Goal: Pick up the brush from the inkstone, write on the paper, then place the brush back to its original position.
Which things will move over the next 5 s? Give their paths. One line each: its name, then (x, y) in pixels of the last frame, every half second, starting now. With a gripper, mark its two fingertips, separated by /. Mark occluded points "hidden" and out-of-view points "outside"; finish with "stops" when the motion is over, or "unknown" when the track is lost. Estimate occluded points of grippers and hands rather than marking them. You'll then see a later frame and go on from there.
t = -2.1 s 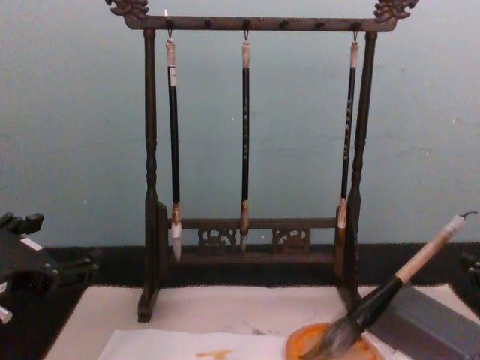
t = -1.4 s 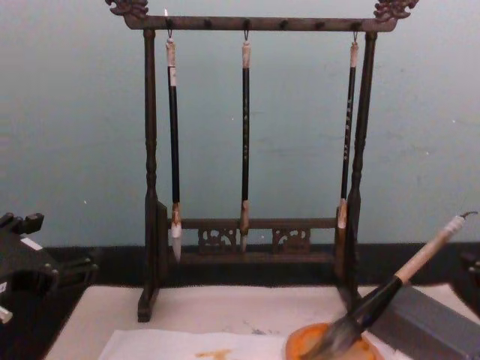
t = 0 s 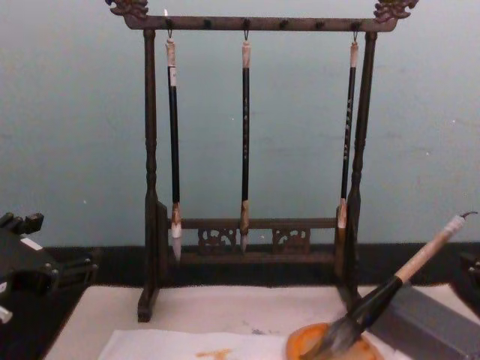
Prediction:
large calligraphy brush: (381, 293) (381, 293) (381, 293) (381, 293) (381, 293) (381, 293) (381, 293) (381, 293) (381, 293) (381, 286) (374, 270)
robot's right gripper: (465, 255)/outside (478, 233)/outside outside outside outside (446, 201)/(473, 248) (424, 208)/(452, 253) (421, 210)/(448, 252) (427, 219)/(442, 243) (434, 228)/(439, 236) (432, 226)/(436, 234)

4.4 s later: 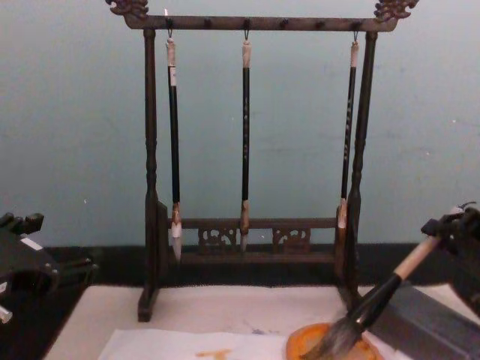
large calligraphy brush: (382, 290) (376, 273) (369, 256) (361, 237) (342, 210) (331, 212) (309, 255) (295, 276) (295, 282) (295, 278) (292, 279)
robot's right gripper: (434, 228)/(439, 236) (433, 227)/(438, 235) (429, 212)/(433, 220) (409, 159)/(414, 167) (374, 112)/(381, 117) (343, 97)/(353, 99) (307, 141)/(317, 138) (287, 165)/(298, 161) (288, 174)/(299, 170) (287, 168)/(298, 165) (283, 173)/(294, 169)

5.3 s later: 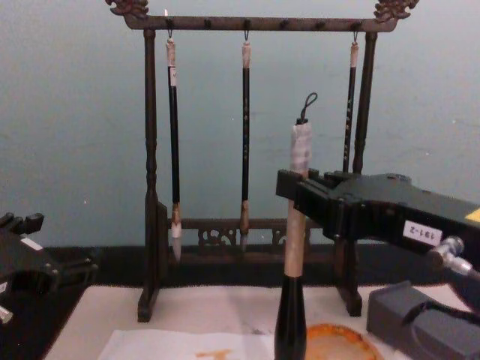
large calligraphy brush: (293, 281) (302, 277) (303, 270) (302, 236) (310, 205) (312, 193) (310, 180) (327, 175) (371, 205) (399, 241) (400, 263)
robot's right gripper: (285, 175)/(296, 171) (294, 173)/(304, 170) (296, 167)/(307, 163) (300, 128)/(311, 126) (321, 83)/(332, 83) (321, 84)/(331, 84) (320, 80)/(331, 81) (366, 57)/(373, 65) (429, 108)/(435, 117) (466, 177)/(471, 187) (461, 207)/(465, 217)

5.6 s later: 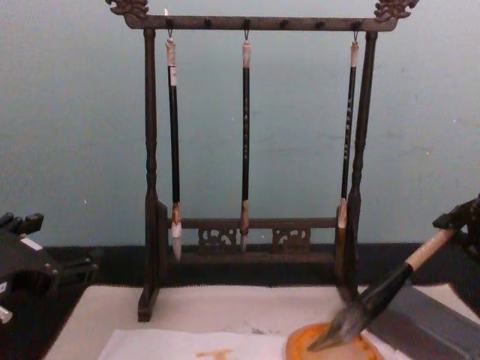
large calligraphy brush: (391, 282) (394, 288) (383, 289) (381, 290) stops
robot's right gripper: (447, 223)/(451, 232) (448, 231)/(453, 239) (438, 234)/(443, 243) (436, 235)/(442, 244) (435, 234)/(442, 246) (427, 222)/(447, 257) (424, 215)/(453, 264) (444, 203)/outside (445, 183)/outside (431, 219)/outside (440, 255)/outside

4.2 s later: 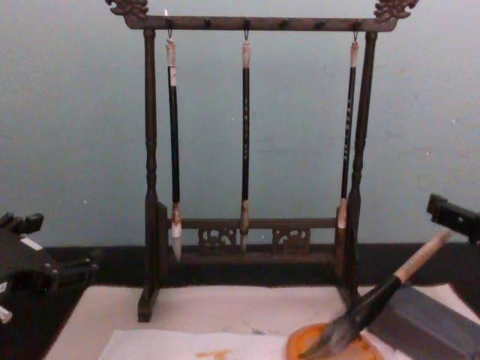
robot's right gripper: (435, 198)/outside (433, 238)/outside (441, 254)/outside stops

